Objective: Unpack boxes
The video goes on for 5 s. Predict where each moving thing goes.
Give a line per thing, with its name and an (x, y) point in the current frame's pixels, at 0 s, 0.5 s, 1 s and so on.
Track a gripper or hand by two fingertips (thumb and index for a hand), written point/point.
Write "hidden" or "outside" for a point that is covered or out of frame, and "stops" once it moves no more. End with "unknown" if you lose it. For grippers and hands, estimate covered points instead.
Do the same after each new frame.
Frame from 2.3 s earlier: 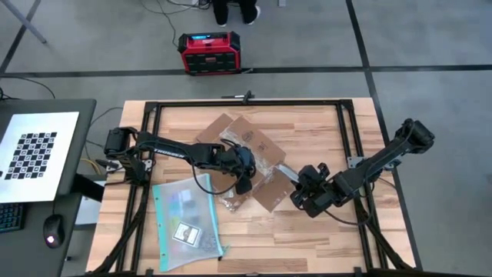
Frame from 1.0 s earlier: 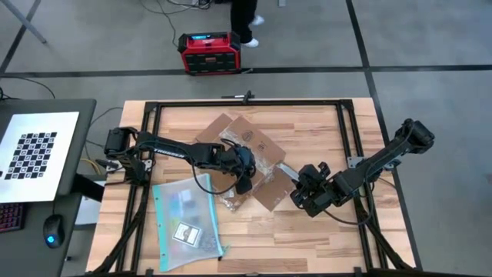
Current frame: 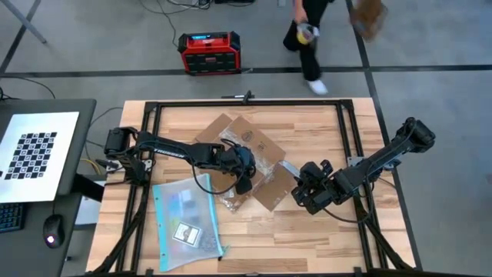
brown cardboard box: (242, 161) (242, 161) (242, 161) (237, 162) (230, 163) (222, 168) stops
silver utility knife: (296, 173) (296, 173) (295, 172) (289, 171) (281, 169) (276, 165) (273, 163) (271, 163) (271, 162) (270, 165) (270, 170)
clear zipper pouch with teal trim: (187, 222) (187, 222) (187, 222) (187, 222) (187, 222) (184, 232) stops
plastic drink cup: (307, 33) (349, 78) (392, 123) hidden hidden hidden hidden hidden hidden hidden hidden
brown paper bag: (368, 17) (399, 57) (430, 97) hidden hidden hidden hidden hidden hidden hidden hidden
hand on the left: (306, 22)/(299, 26) (348, 65)/(341, 70) (391, 109)/(383, 115) outside outside outside outside outside outside outside outside
robot's left gripper: (253, 170)/(254, 174) (253, 170)/(254, 174) (253, 170)/(254, 174) (253, 170)/(254, 174) (253, 170)/(254, 174) (246, 170)/(246, 174) (234, 190)/(232, 194) (233, 185)/(232, 189) (237, 178)/(236, 182) stops
robot's right gripper: (295, 177)/(300, 173) (295, 177)/(299, 173) (294, 176)/(298, 172) (288, 177)/(292, 173) (279, 173)/(283, 169) (274, 169)/(278, 165) (272, 167)/(275, 162) (271, 168)/(274, 163) (270, 170)/(273, 165) (269, 175)/(271, 169) (268, 180)/(269, 174)

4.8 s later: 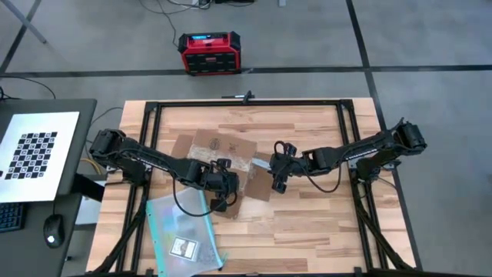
brown cardboard box: (218, 167) (220, 165) (223, 159) (226, 153) (229, 147) (229, 147) (228, 147) (223, 147) (222, 147) (229, 149) (232, 149)
silver utility knife: (270, 167) (271, 175) (275, 182) (280, 189) (285, 196) (288, 207) (290, 216) stops
robot's left gripper: (236, 177)/(235, 182) (235, 176)/(235, 180) (235, 170)/(235, 175) (231, 158)/(232, 162) (213, 134)/(214, 138) (203, 134)/(205, 137) (198, 129)/(200, 132) (195, 129)/(197, 133) (200, 152)/(202, 155) (220, 154)/(221, 157) (194, 115)/(197, 117)
robot's right gripper: (268, 180)/(269, 174) (272, 186)/(272, 180) (275, 184)/(276, 178) (280, 187)/(281, 182) (284, 201)/(286, 196) (292, 215)/(295, 206) (255, 188)/(260, 183) (229, 181)/(233, 180) (231, 164)/(237, 162) (258, 148)/(265, 141) (256, 172)/(263, 165)

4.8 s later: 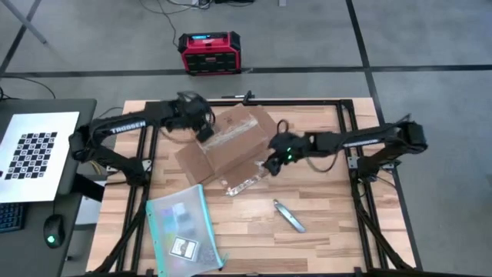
brown cardboard box: (230, 148) (234, 151) (245, 155) (254, 158) stops
silver utility knife: (290, 216) (290, 216) (290, 216) (290, 216) (290, 216) (290, 216) (290, 216) (293, 219) (290, 211) (262, 168) (254, 161)
robot's left gripper: (200, 117)/(202, 120) (197, 135)/(200, 137) (214, 164)/(216, 166) (221, 186)/(222, 189) (220, 180)/(221, 184) (220, 180)/(222, 184) (219, 181)/(220, 184) (219, 181)/(220, 184) (228, 178)/(228, 182) (241, 160)/(241, 165) (242, 153)/(242, 158)
robot's right gripper: (261, 165)/(268, 157) (253, 164)/(261, 157) (270, 143)/(278, 135) (282, 135)/(290, 127) (296, 185)/(303, 175) (285, 217)/(291, 207) (285, 219)/(290, 209) (288, 219)/(291, 213) (289, 216)/(290, 210) (260, 172)/(261, 167) (250, 165)/(253, 161)

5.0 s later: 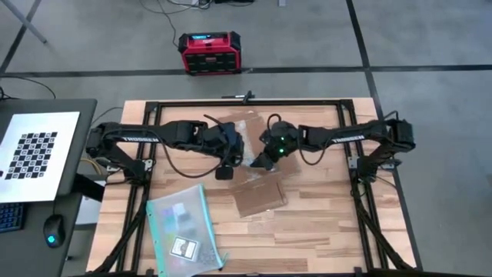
brown cardboard box: (254, 158) (254, 158) (254, 159) (256, 160) (257, 160) (258, 162) (259, 166) stops
silver utility knife: (254, 161) (257, 163) (259, 165) (261, 168) (263, 168) (263, 169) (264, 170) (263, 159) (262, 147) stops
robot's left gripper: (242, 153)/(242, 158) (246, 160)/(246, 166) (250, 168)/(251, 173) (255, 170)/(256, 175) (257, 168)/(260, 177) (250, 169)/(253, 177) (253, 173)/(254, 178) (255, 153)/(255, 155) stops
robot's right gripper: (250, 165)/(253, 161) (260, 152)/(263, 144) (273, 149)/(277, 140) (276, 151)/(280, 140) (277, 149)/(280, 136) (278, 150)/(280, 136) (280, 150)/(281, 136) (289, 148)/(288, 132) (270, 155)/(267, 139) (265, 148)/(265, 144) (266, 148)/(265, 143)

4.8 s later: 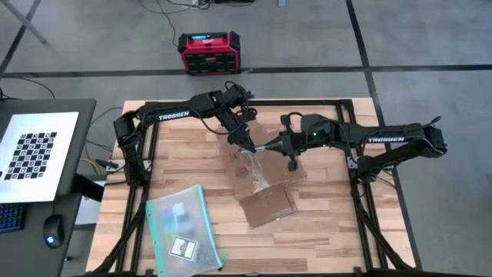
silver utility knife: (263, 148) (263, 152) (262, 150) (264, 148) (269, 145) (272, 141) (266, 145) (264, 147) (267, 145) (265, 146) (263, 144)
robot's left gripper: (255, 151)/(254, 153) (255, 152)/(254, 153) (255, 151)/(254, 152) (255, 150)/(255, 152) (245, 132)/(249, 140) (247, 136)/(248, 150) (249, 139)/(252, 153) (249, 139)/(253, 153) (252, 141)/(256, 154) (248, 143)/(252, 154) (252, 146)/(253, 150)
robot's right gripper: (265, 147)/(265, 145) (267, 154)/(265, 143) (268, 153)/(267, 142) (268, 149)/(268, 145) (275, 148)/(275, 145) (267, 149)/(267, 146) (263, 150)/(263, 148) (262, 149)/(264, 142) (271, 139)/(270, 128) (276, 140)/(275, 129) (281, 141)/(280, 130)

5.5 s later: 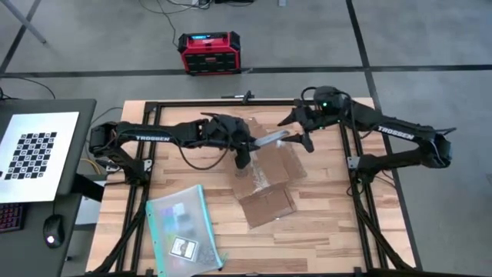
brown cardboard box: (260, 167) (260, 167) (260, 167) (260, 167) (260, 167) (260, 167) (259, 167) (265, 173) (276, 181) (282, 186) (282, 186)
silver utility knife: (269, 139) (271, 142) (271, 144) (271, 144) (277, 142) (290, 145) (301, 167) (300, 175) (298, 172) (302, 178) (316, 199)
robot's left gripper: (258, 142)/(259, 146) (259, 145)/(260, 149) (259, 145)/(260, 150) (259, 146)/(260, 150) (259, 146)/(260, 151) (236, 131)/(241, 143) (224, 129)/(228, 138) (227, 158)/(232, 167) (264, 163)/(268, 174) (271, 164)/(274, 175) (247, 165)/(252, 176)
robot's right gripper: (280, 139)/(278, 126) (269, 151)/(265, 138) (270, 151)/(266, 138) (269, 153)/(265, 141) (269, 149)/(267, 143) (290, 144)/(290, 138) (297, 173)/(298, 167) (306, 189)/(307, 183) (299, 178)/(300, 170) (296, 173)/(297, 166) (320, 216)/(319, 209)

